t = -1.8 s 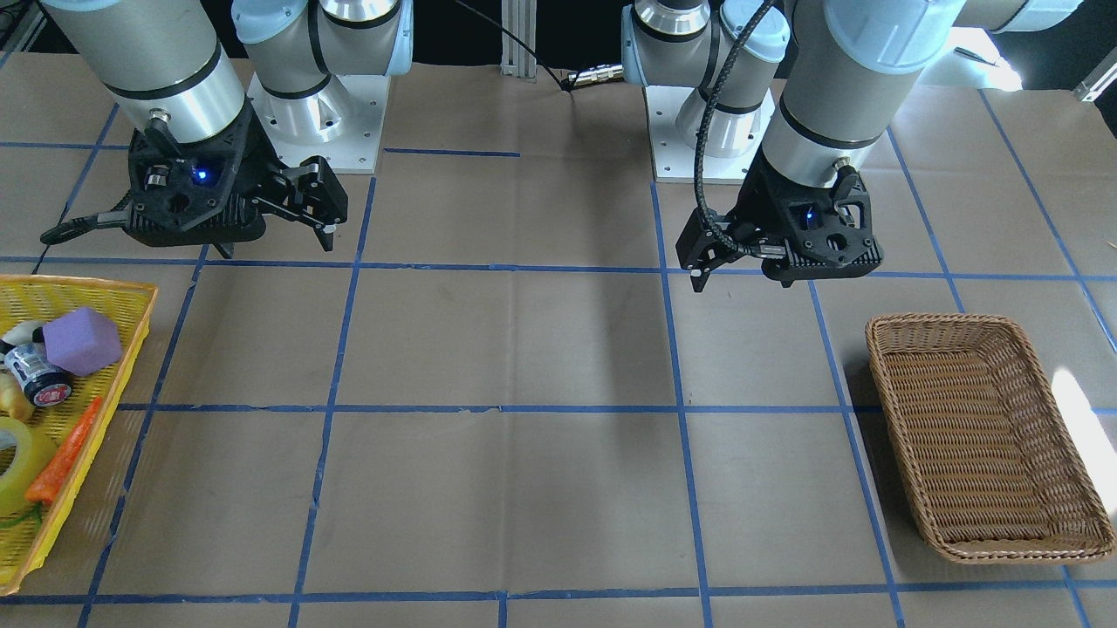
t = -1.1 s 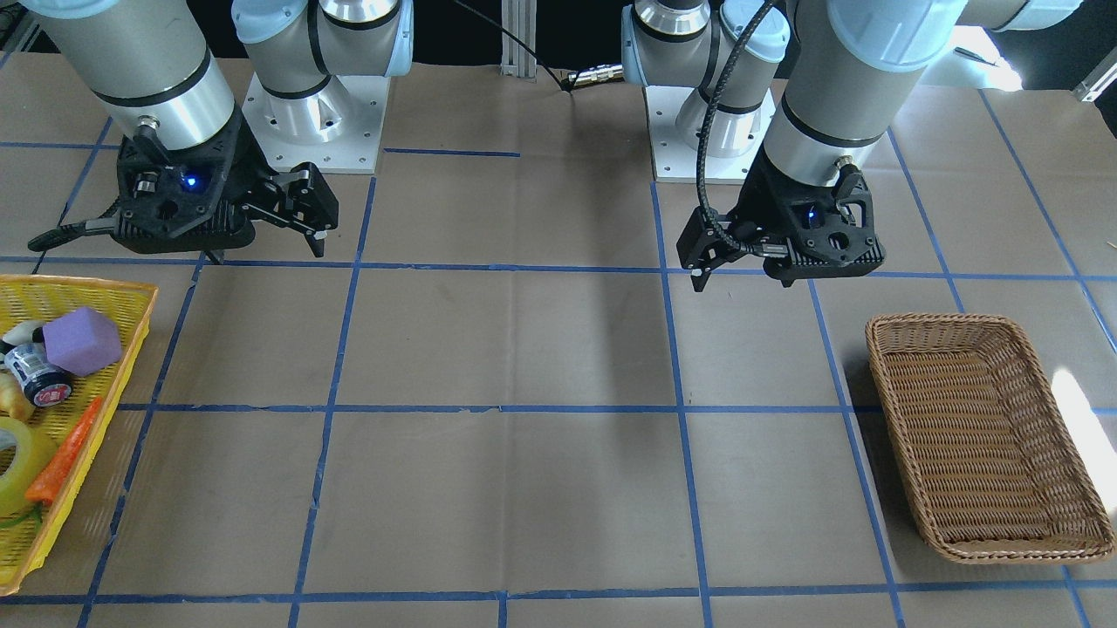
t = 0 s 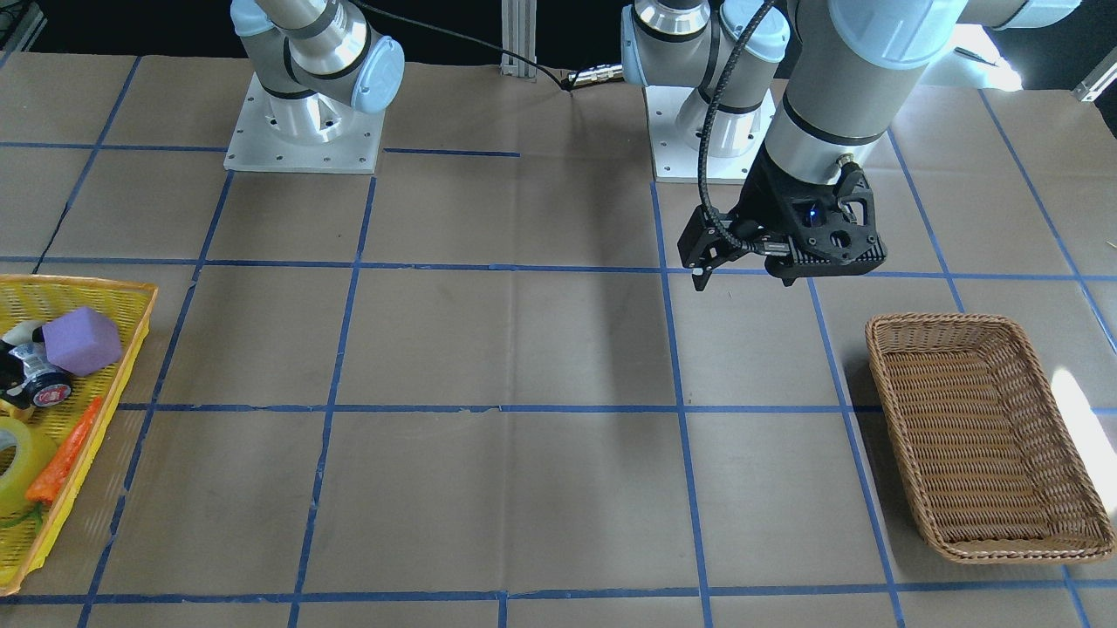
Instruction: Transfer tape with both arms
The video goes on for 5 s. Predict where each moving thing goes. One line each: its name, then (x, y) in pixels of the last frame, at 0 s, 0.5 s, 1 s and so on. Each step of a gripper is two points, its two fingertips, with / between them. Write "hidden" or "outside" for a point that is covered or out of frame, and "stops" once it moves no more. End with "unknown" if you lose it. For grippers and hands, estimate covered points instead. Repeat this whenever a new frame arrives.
yellow tape roll: (9, 466) (7, 466) (5, 466) (3, 466) (117, 423) (232, 379) (353, 347) (452, 345) (487, 344) (521, 342) (532, 342)
robot's left gripper: (779, 281)/(700, 285) (778, 283)/(699, 287) (779, 284)/(699, 287) (780, 284)/(701, 288) (781, 285)/(701, 289) (780, 284)/(701, 288) (781, 284)/(701, 288) (781, 284)/(702, 289) (781, 286)/(702, 290) (777, 299)/(698, 304) (682, 350)/(611, 355)
robot's right gripper: (14, 400)/outside (22, 434)/outside (48, 428)/outside (18, 435)/(1, 442) (32, 389)/(12, 396) (213, 319)/(194, 326) (403, 317)/(387, 323) (517, 317)/(502, 321) (560, 311)/(544, 317) (547, 328)/(480, 347) (386, 328)/(304, 337)

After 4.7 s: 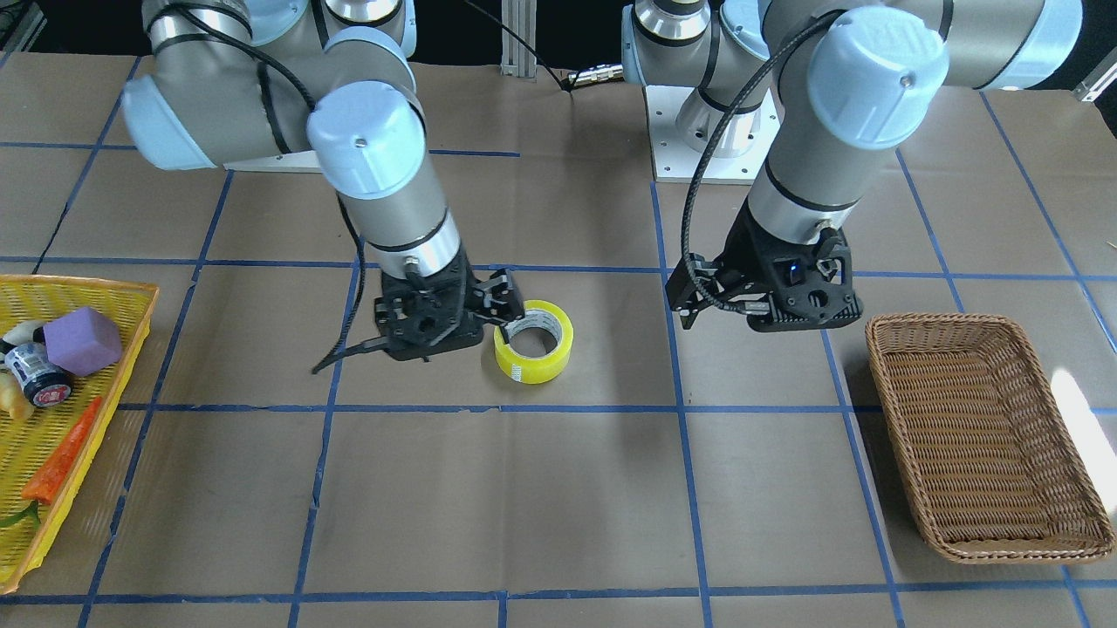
yellow tape roll: (532, 342) (532, 342) (532, 342) (597, 362) (670, 384) (750, 408) (864, 433) (970, 457) stops
robot's left gripper: (763, 316)/(686, 321) (632, 358)/(565, 362) (597, 343)/(539, 342) (594, 346)/(544, 343) (616, 370)/(602, 370) (809, 408)/(793, 408) (997, 424)/(981, 423) (1026, 419)/(991, 416) (960, 369)/(885, 366) (794, 273)/(715, 277) (750, 240)/(669, 241)
robot's right gripper: (503, 340)/(430, 355) (343, 306)/(258, 311) (304, 259)/(216, 259) (295, 246)/(206, 244) (290, 240)/(200, 236) (282, 234)/(192, 228) (290, 231)/(201, 226) (300, 231)/(212, 228) (299, 231)/(212, 229) (298, 232)/(210, 229) (283, 232)/(192, 227)

